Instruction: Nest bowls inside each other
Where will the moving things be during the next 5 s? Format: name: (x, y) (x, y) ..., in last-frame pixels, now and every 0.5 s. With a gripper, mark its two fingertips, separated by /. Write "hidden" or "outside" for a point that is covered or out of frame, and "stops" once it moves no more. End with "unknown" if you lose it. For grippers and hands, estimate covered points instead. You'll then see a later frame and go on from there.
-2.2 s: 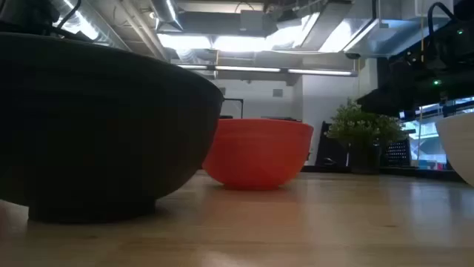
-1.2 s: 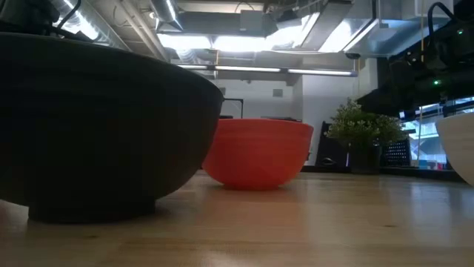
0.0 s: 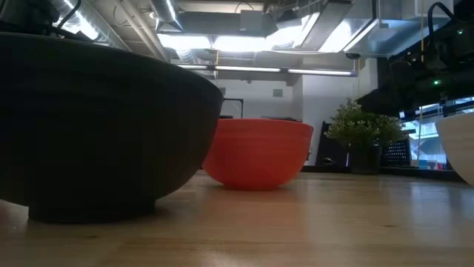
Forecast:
robot's right gripper: (356, 102)/(360, 108) (356, 102)/(360, 108) (356, 102)/(360, 108) (356, 102)/(360, 108) (356, 102)/(360, 108) (356, 98)/(359, 104) (358, 74)/(358, 82) (368, 34)/(366, 45) outside/(365, 14) (370, 2)/(365, 18) (368, 14)/(364, 30)

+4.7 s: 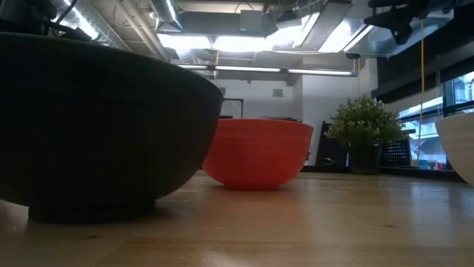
white bowl: (459, 147) (459, 147) (459, 147) (459, 147) (459, 147) (459, 147) (459, 147) (459, 147) (459, 146) (454, 145) (447, 145)
robot's right gripper: (366, 6)/(362, 22) (375, 28)/(372, 43) (391, 9)/(382, 26) (434, 24)/(420, 45) (469, 0)/(446, 31) outside/(471, 95) outside/(470, 108) outside/(463, 130) outside/(462, 137) (468, 133)/(465, 135) (454, 135)/(454, 135)

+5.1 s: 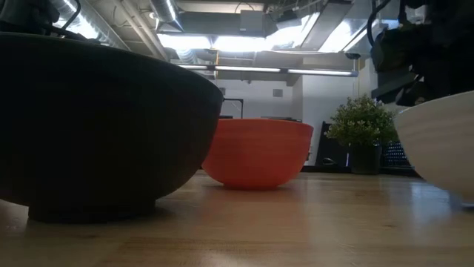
white bowl: (446, 145) (394, 96) (346, 70) (272, 50) (261, 89) (250, 129) (250, 129) (250, 129) (250, 129) (252, 129) (254, 130)
robot's right gripper: (449, 135)/(448, 135) (390, 92)/(390, 92) (320, 82)/(319, 82) (262, 67)/(262, 67) (248, 101)/(248, 101) (242, 96)/(239, 102) (238, 101)/(236, 107) (233, 96)/(233, 96) (221, 78)/(221, 78) (214, 87)/(214, 87) (210, 102)/(210, 102)

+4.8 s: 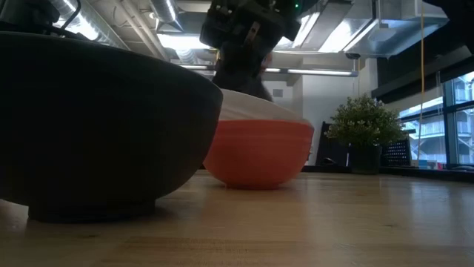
red bowl: (258, 154) (256, 154) (251, 154) (250, 154) (250, 154) (250, 154) (250, 154) (250, 154) (250, 154) (250, 154) (246, 154)
blue-gray bowl: hidden hidden hidden hidden hidden hidden hidden (258, 104) (257, 86) (250, 76) (245, 97)
robot's right gripper: (211, 95)/(211, 95) (208, 119)/(208, 119) (217, 82)/(217, 84) (258, 113)/(255, 120) (267, 140)/(264, 147) (260, 146)/(260, 147) (259, 139)/(259, 140) (262, 96)/(262, 96) (261, 66)/(261, 67) (250, 42)/(250, 43) (245, 80)/(245, 80)

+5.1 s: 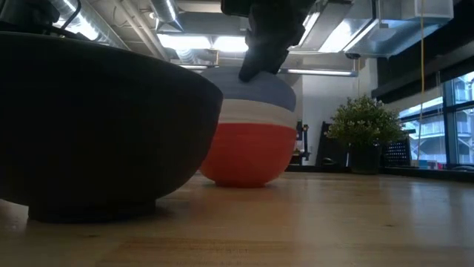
blue-gray bowl: (244, 102) (243, 120) stops
robot's left gripper: (130, 99)/(133, 96) (130, 99)/(133, 96) (130, 99)/(133, 96) (130, 99)/(133, 96) (131, 99)/(134, 95) (138, 42)/(139, 37) (134, 88)/(137, 87) (146, 105)/(149, 104) (156, 127)/(160, 126) (158, 124)/(162, 123) (154, 137)/(158, 136)
robot's right gripper: (246, 80)/(246, 81) (242, 71)/(240, 81) (215, 61)/(215, 69) (207, 53)/(207, 61) (190, 79)/(191, 85) (203, 60)/(204, 67) (236, 65)/(236, 70) (248, 76)/(248, 80) stops

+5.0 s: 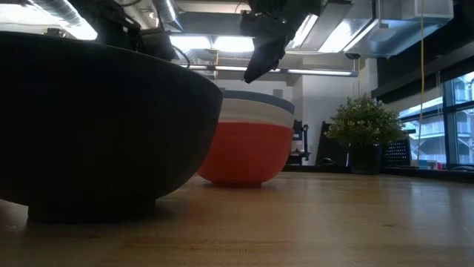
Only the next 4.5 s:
red bowl: (241, 154) (241, 154) (241, 154) (241, 154) (241, 154) (241, 154) (241, 154) (241, 154) (246, 154) (252, 154)
white bowl: (241, 133) (241, 133) (241, 133) (241, 133) (241, 133) (241, 133) (241, 133) (241, 133) (247, 135) (252, 136)
blue-gray bowl: (242, 123) (242, 123) (242, 123) (242, 123) (242, 123) (242, 123) (242, 123) (242, 123) (248, 124) (253, 126)
black bowl: hidden hidden hidden hidden (200, 75) (224, 61) (236, 77) (248, 93) (251, 103) (255, 112)
robot's left gripper: (154, 137)/(158, 136) (155, 145)/(158, 145) (156, 145)/(157, 145) (166, 136)/(166, 136) (199, 82)/(199, 82) (226, 81)/(226, 81) (233, 92)/(233, 92) (240, 105)/(240, 105) (250, 108)/(251, 106) (248, 103)/(251, 99)
robot's right gripper: (246, 78)/(247, 82) (247, 79)/(248, 82) (247, 80)/(248, 83) (271, 94)/(272, 97) (290, 103)/(291, 105) (288, 103)/(289, 105) (286, 102)/(287, 105) stops

